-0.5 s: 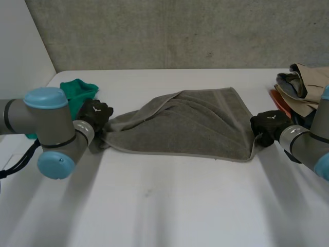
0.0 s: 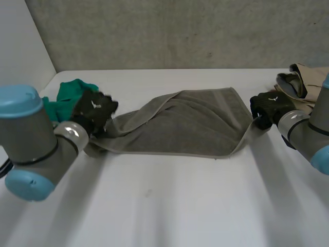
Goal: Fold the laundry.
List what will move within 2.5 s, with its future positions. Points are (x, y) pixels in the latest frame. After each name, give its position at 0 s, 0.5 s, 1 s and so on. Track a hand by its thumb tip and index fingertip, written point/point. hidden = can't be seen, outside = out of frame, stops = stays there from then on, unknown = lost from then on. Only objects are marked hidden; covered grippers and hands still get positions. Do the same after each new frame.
gray-brown towel: (182, 124) (184, 124) (182, 122) (178, 94) (177, 67) (172, 13)
left black-gloved robot hand: (105, 132)/(109, 127) (105, 137)/(108, 133) (99, 120)/(101, 116) (41, 43)/(43, 34) (61, 39)/(65, 32) (56, 20)/(58, 12)
right black-gloved robot hand: (258, 123)/(255, 118) (257, 126)/(253, 121) (270, 118)/(267, 112) outside (296, 33)/(293, 24) (295, 25)/(293, 15)

